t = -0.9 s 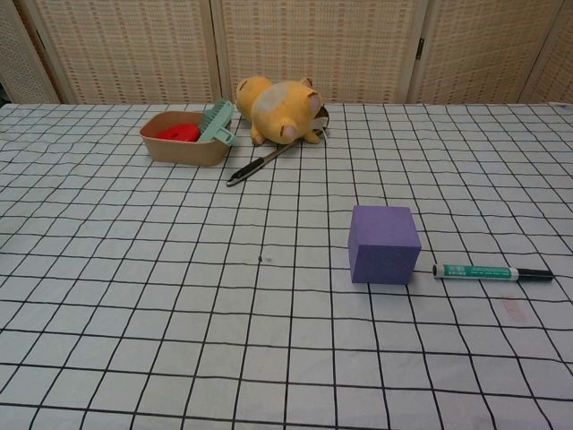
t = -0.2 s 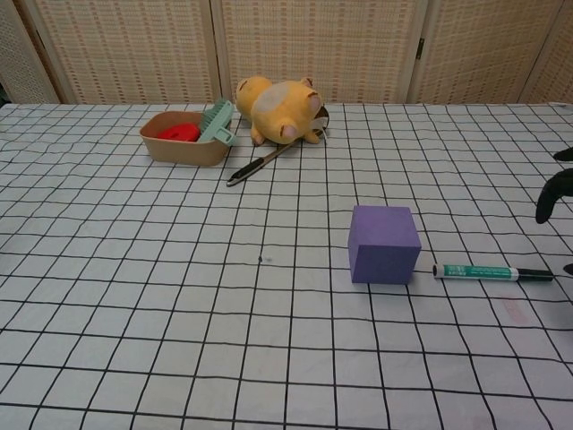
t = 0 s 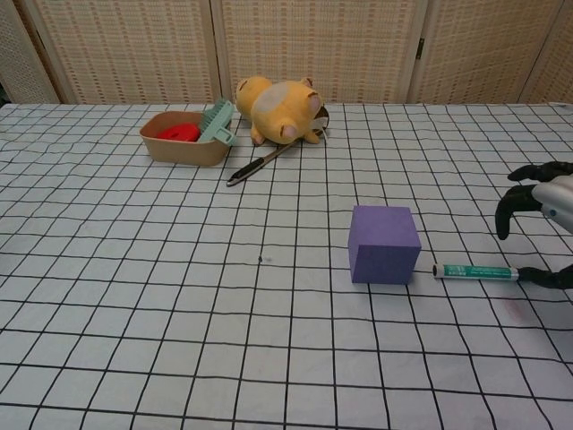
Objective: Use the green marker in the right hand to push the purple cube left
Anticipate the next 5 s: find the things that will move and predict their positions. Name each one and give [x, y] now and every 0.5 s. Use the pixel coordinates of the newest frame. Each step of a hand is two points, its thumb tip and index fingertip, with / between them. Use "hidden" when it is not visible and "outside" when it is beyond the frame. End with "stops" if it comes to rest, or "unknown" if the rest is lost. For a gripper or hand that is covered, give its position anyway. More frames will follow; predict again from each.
purple cube: [383, 245] [383, 245] [383, 245] [383, 245] [383, 245] [383, 245] [381, 245] [313, 245] [248, 247] [193, 253] [154, 256]
green marker: [493, 273] [493, 273] [493, 273] [496, 277] [500, 279] [505, 257] [466, 243] [397, 237] [333, 236] [279, 242] [243, 250]
right robot hand: [520, 272]/[502, 238] [487, 281]/[475, 254] [477, 288]/[469, 263] [476, 289]/[472, 269] [476, 289]/[476, 271] [483, 265]/[483, 247] [443, 252]/[444, 232] [376, 247]/[376, 228] [312, 245]/[312, 227] [258, 253]/[258, 235] [220, 261]/[221, 243]

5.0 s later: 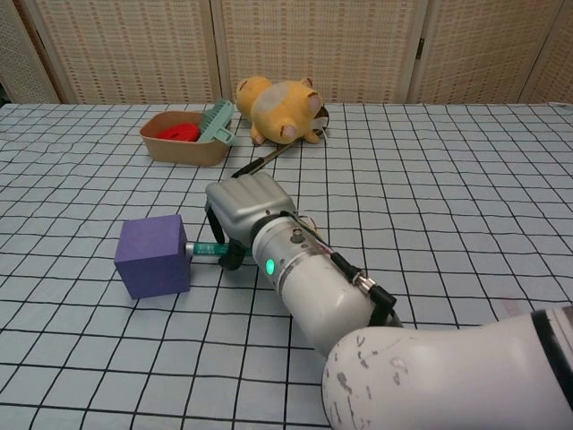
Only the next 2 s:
purple cube: [154, 256] [137, 260] stops
green marker: [243, 250] [240, 243] [365, 241] [446, 248] [457, 259]
right robot hand: [220, 261]/[221, 243] [218, 254]/[219, 235] [343, 250]/[343, 232] [437, 263]/[418, 220] [465, 286]/[418, 204]

